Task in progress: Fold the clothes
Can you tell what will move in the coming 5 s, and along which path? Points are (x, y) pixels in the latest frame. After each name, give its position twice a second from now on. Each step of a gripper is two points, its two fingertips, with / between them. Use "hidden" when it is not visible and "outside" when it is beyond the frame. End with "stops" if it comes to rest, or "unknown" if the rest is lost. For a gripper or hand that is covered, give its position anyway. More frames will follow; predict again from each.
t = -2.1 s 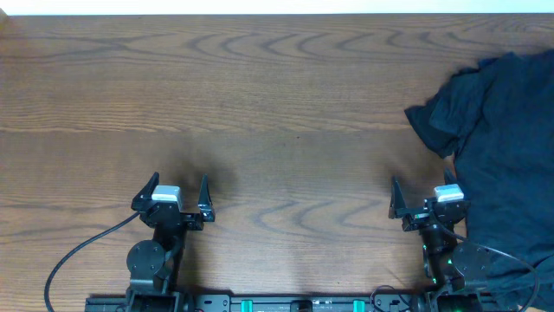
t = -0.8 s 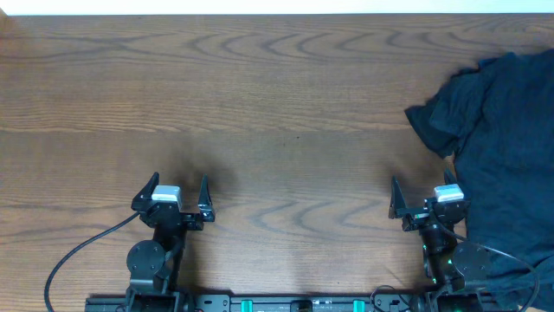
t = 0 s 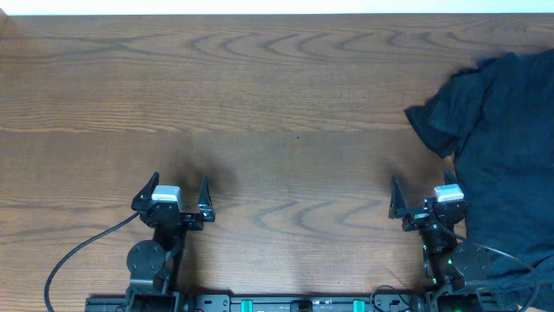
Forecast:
dark teal t-shirt: (507, 160) (507, 160) (507, 160) (507, 160) (507, 160) (507, 160) (507, 160) (507, 160) (503, 159) (496, 156) (490, 154)
robot's right gripper: (394, 177)/(443, 170) (395, 176)/(443, 169) (419, 163)/(474, 161) (444, 97)/(508, 98) (482, 61)/(538, 70) (458, 95)/(471, 97) (436, 116)/(451, 118) (429, 117)/(443, 119) (436, 115)/(439, 116) (455, 86)/(455, 86) (411, 78)/(411, 78)

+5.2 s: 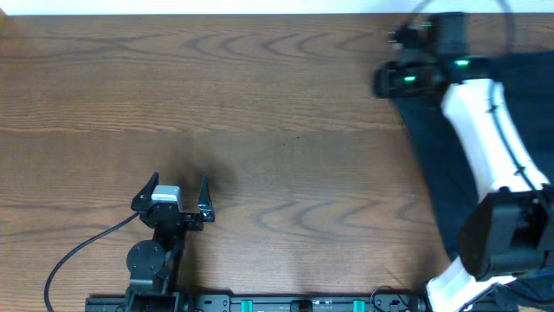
dark teal t-shirt: (487, 153) (362, 165) (326, 165) (313, 165) (313, 165) (313, 165) (313, 165) (313, 165) (313, 165) (312, 161) (309, 153)
robot's right gripper: (368, 80)/(368, 80) (224, 153)/(224, 153) (200, 179)/(215, 166) (286, 95)/(292, 93) (365, 97)/(365, 97) (378, 113)/(378, 113) (394, 92)/(402, 92) (386, 73)/(387, 73) (349, 92)/(349, 92) (334, 93)/(334, 93) (300, 67)/(300, 67)

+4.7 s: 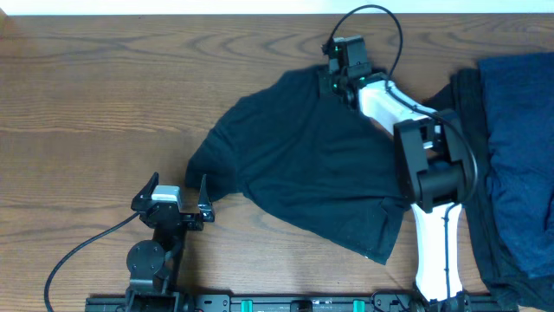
dark teal t-shirt: (312, 159) (307, 150) (307, 150) (307, 150) (307, 150) (307, 150) (307, 150) (306, 150) (290, 154) (283, 156) (276, 157)
robot's left gripper: (160, 174)/(206, 177) (160, 174)/(206, 177) (160, 174)/(206, 177) (160, 174)/(206, 177) (164, 170)/(211, 178) (179, 155)/(220, 158) (204, 174)/(204, 174) (193, 176)/(194, 176) (167, 193)/(168, 193) (158, 199)/(158, 198) (140, 154)/(172, 128)
robot's right gripper: (321, 78)/(321, 78) (284, 66)/(287, 65) (315, 49)/(348, 45) (369, 46)/(410, 49) stops

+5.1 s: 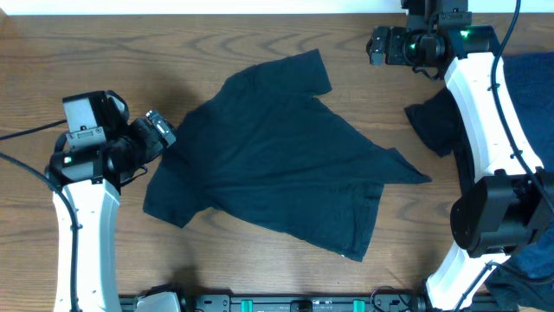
dark teal t-shirt: (274, 158) (274, 158) (274, 158) (274, 158) (274, 158) (274, 158) (274, 158) (274, 158) (274, 158) (274, 158) (278, 146)
robot's right gripper: (369, 46)/(410, 49) (369, 46)/(410, 49) (387, 75)/(400, 75) (408, 105)/(408, 105) (420, 132)/(420, 132) (456, 123)/(456, 123) (468, 114)/(475, 116) (456, 110)/(456, 110) (376, 144)/(376, 144) (367, 146)/(367, 146) (363, 107)/(363, 107)

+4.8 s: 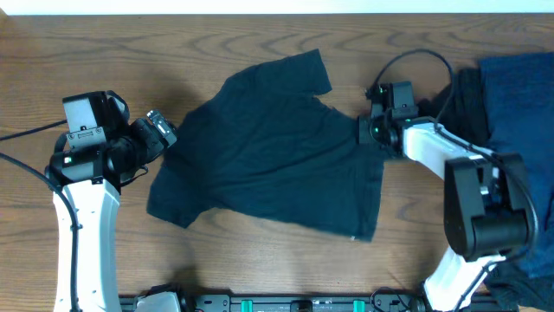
dark teal t-shirt: (274, 153) (284, 135) (285, 134) (285, 134) (285, 136) (287, 142) (292, 147) stops
robot's left gripper: (141, 153)/(174, 127) (141, 153)/(174, 127) (141, 153)/(174, 127) (141, 153)/(174, 127) (141, 153)/(174, 127) (141, 153)/(174, 127) (141, 153)/(174, 127) (146, 142)/(166, 127) (197, 149)/(198, 148) (203, 155)/(203, 154) (191, 149)/(192, 149)
robot's right gripper: (364, 128)/(364, 128) (363, 88)/(365, 88) (377, 87)/(398, 85) (384, 162)/(399, 161) (380, 179)/(386, 179) (399, 210)/(399, 210) (402, 225)/(402, 225) stops

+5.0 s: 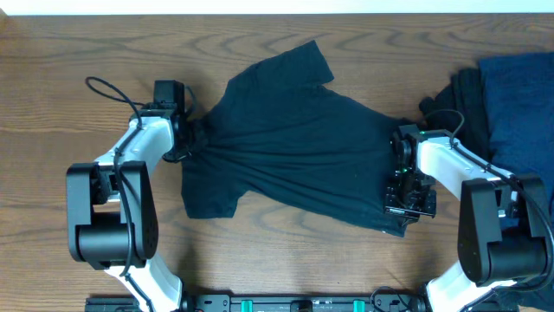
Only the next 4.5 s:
dark teal t-shirt: (292, 143) (283, 144) (281, 140) (281, 139) (281, 141) (278, 148) (276, 155) stops
robot's left gripper: (191, 149)/(192, 149) (175, 153)/(176, 152) (177, 160)/(177, 159) (187, 174)/(188, 174) (198, 203)/(199, 202) (182, 212)/(184, 211) (182, 231)/(184, 228) (177, 229)/(180, 227) (205, 227)/(206, 227) (209, 244)/(210, 243)
robot's right gripper: (403, 224)/(403, 224) (403, 224)/(403, 224) (406, 184)/(406, 184) (394, 211)/(394, 211) (393, 218)/(393, 218) (394, 217)/(395, 217) (398, 217)/(412, 222) (395, 186)/(412, 192) (395, 171)/(401, 173) (376, 150)/(389, 152)

